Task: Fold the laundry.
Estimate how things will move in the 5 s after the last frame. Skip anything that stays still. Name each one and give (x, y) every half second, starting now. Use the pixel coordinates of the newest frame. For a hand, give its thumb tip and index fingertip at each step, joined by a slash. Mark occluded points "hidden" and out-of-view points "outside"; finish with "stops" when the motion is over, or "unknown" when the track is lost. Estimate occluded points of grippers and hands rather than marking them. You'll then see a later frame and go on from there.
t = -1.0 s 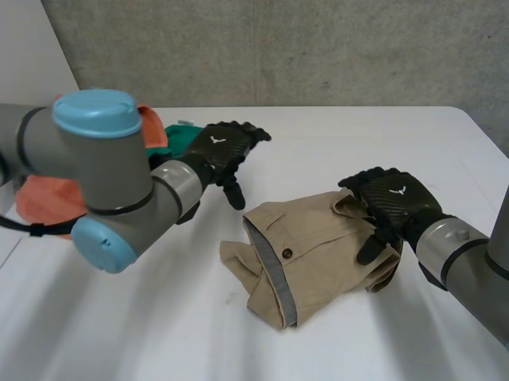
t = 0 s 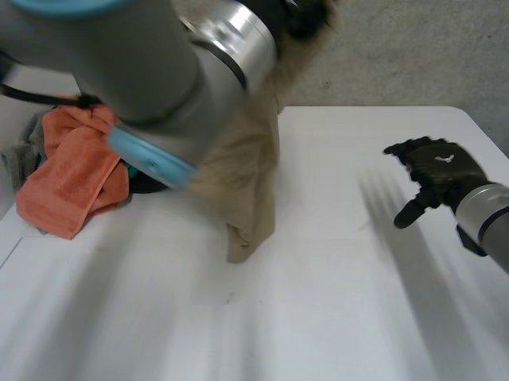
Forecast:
khaki shorts: (243, 135) (274, 206) (294, 222) (307, 209) (309, 198) (307, 193) (299, 175) (284, 183) (283, 210) (284, 218) (288, 204)
left robot hand: (301, 32)/(326, 13) (276, 111)/(316, 47) (261, 151)/(295, 95) (251, 169)/(269, 149) (239, 189)/(256, 122) (225, 244)/(243, 199) (229, 191)/(236, 169) (195, 95)/(201, 81) (191, 74)/(192, 11) (202, 252)/(218, 210) (208, 286)/(231, 235)
right robot hand: (398, 224)/(385, 152) (398, 250)/(380, 178) (399, 216)/(384, 167) (399, 148)/(394, 135) (385, 187)/(375, 129) (360, 272)/(342, 226) (379, 186)/(367, 166) (383, 113)/(377, 94) (362, 111)/(365, 54) (390, 245)/(369, 208) (383, 269)/(355, 232)

